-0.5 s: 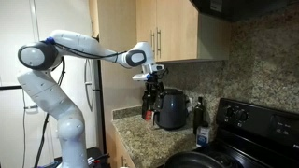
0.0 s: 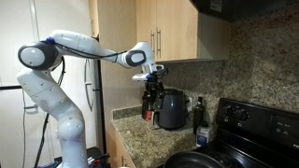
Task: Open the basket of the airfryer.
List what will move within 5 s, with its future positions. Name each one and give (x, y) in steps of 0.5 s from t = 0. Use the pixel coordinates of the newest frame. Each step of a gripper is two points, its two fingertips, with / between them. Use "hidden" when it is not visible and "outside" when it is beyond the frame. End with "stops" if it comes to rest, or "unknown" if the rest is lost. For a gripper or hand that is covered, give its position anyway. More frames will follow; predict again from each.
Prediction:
black robot gripper: (150, 96)/(161, 98) (148, 101)/(158, 104) (145, 107)/(155, 110) (145, 110)/(155, 112) (147, 110)/(157, 113) (149, 110)/(158, 113) (146, 109)/(156, 111) (148, 109)/(157, 111) (150, 109)/(160, 112) (153, 112)/(162, 114) (155, 112)/(161, 114)

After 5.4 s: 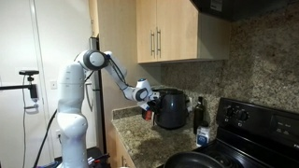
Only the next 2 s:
dark air fryer basket with handle: (167, 119) (166, 119) (164, 119) (162, 120) (160, 121)
black robot gripper: (156, 113)/(159, 114) (155, 113)/(158, 114) (153, 113)/(156, 115) (150, 114)/(153, 115) (148, 114)/(151, 115)

